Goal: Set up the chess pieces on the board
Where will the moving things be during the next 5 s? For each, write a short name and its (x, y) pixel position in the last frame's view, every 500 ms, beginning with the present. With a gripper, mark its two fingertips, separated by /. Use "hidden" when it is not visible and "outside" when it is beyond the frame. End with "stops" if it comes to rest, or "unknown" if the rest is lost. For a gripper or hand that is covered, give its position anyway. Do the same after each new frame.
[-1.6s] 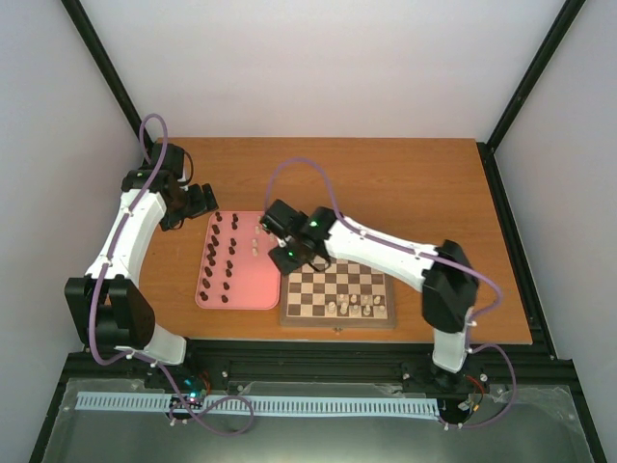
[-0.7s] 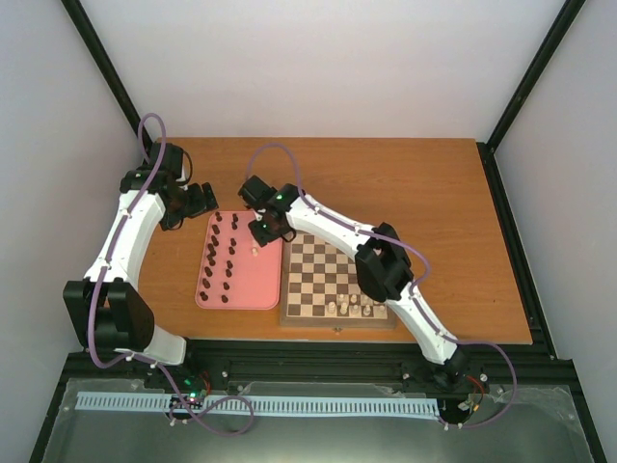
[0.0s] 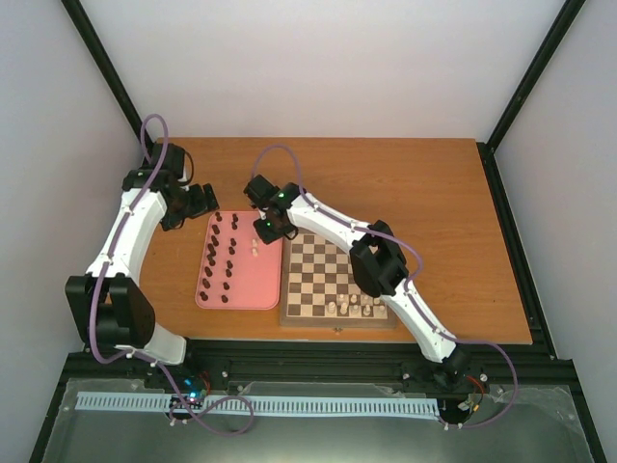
robot's right gripper: (266, 238)/(277, 233) (267, 238)/(273, 234) (270, 237)/(273, 236) (283, 232)/(286, 230) (314, 292)/(317, 289) (314, 309)/(316, 306) (316, 307)/(319, 305) (315, 307)/(318, 304) (316, 308)/(319, 304) (315, 311)/(321, 303) (295, 291)/(305, 279)

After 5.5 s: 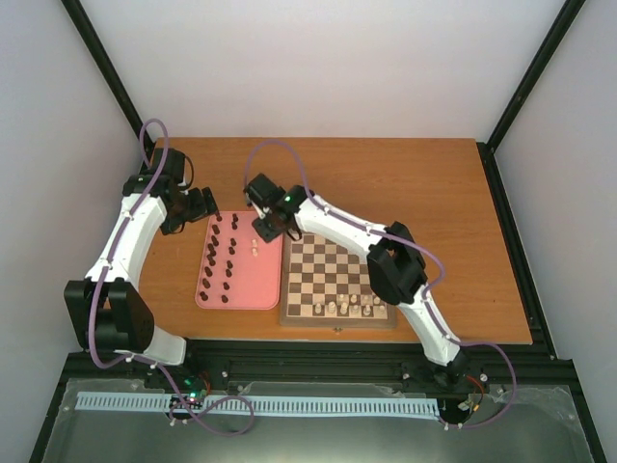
robot's right gripper: (264, 231)/(274, 223) (265, 222)/(274, 217) (267, 232)/(277, 226) (267, 226)/(275, 221) (269, 226)/(273, 224) (268, 218)/(272, 215) (297, 275)/(301, 272) (298, 301)/(301, 297) (302, 305)/(306, 301) stops

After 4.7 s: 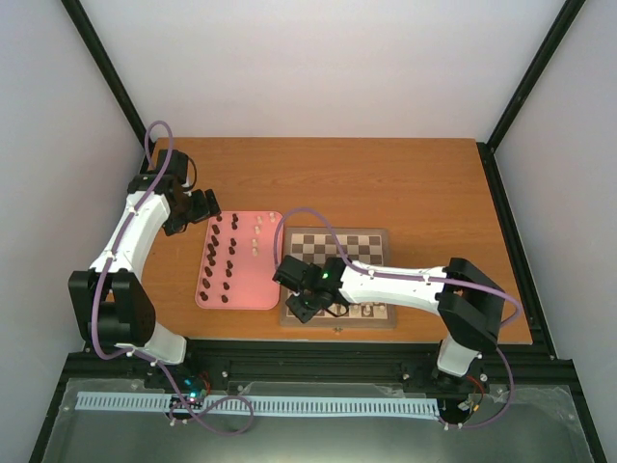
robot's right gripper: (301, 306)/(304, 302) (301, 308)/(306, 303) (300, 309)/(308, 301) (287, 301)/(305, 284) (268, 233)/(287, 222) (263, 219)/(279, 210) (264, 220)/(278, 212) (266, 217)/(277, 212) (269, 216)/(272, 215) (269, 215)/(272, 214) (271, 233)/(274, 231)

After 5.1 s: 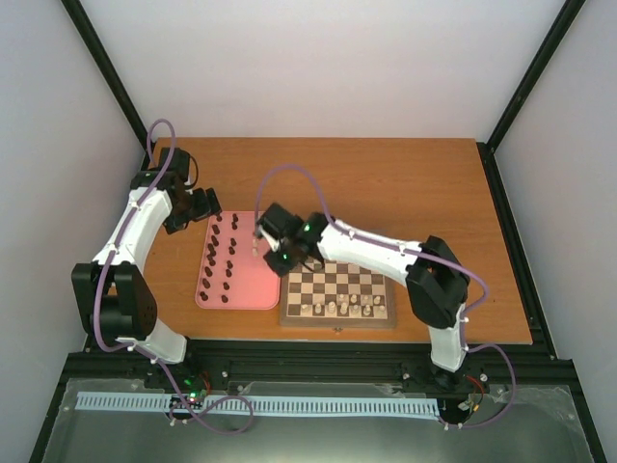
robot's right gripper: (276, 262)/(279, 260) (288, 298)/(290, 295) (287, 307)/(290, 304) (290, 306)/(293, 304) (290, 308)/(296, 303) (287, 308)/(296, 299) (266, 274)/(278, 265) (244, 256)/(255, 248) (250, 255)/(262, 248) stops

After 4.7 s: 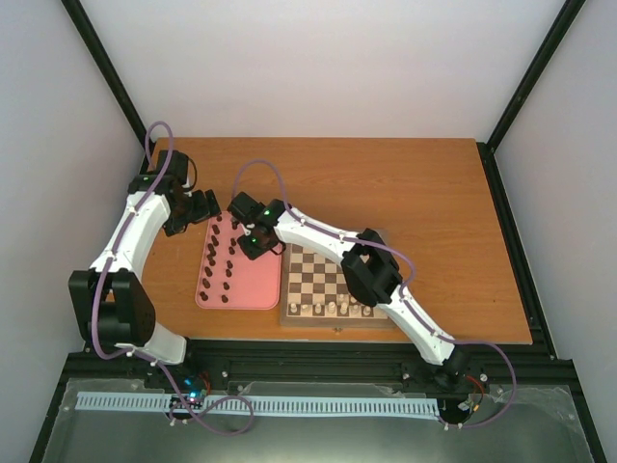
robot's right gripper: (249, 254)/(259, 247) (252, 254)/(257, 251) (255, 253)/(257, 251) (269, 242)/(271, 240) (328, 274)/(330, 273) (330, 284)/(333, 283) (327, 294)/(330, 292) stops

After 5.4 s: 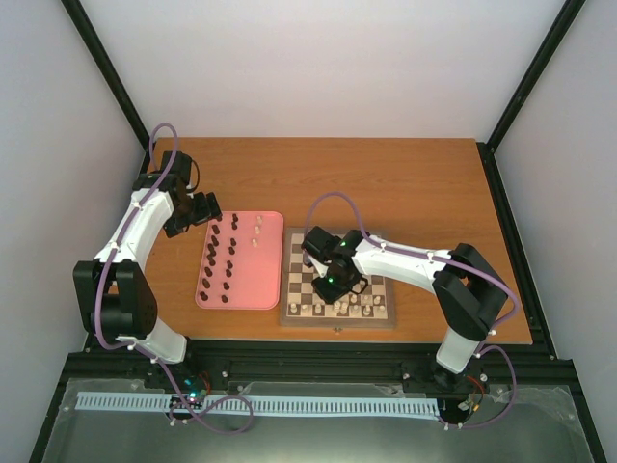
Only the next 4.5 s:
robot's right gripper: (327, 298)/(331, 296) (327, 299)/(333, 295) (325, 297)/(333, 291) (320, 290)/(329, 284) (321, 290)/(330, 283) (324, 293)/(333, 287) (326, 295)/(335, 289) (300, 266)/(312, 258) (260, 248)/(271, 241) (249, 249)/(259, 242)

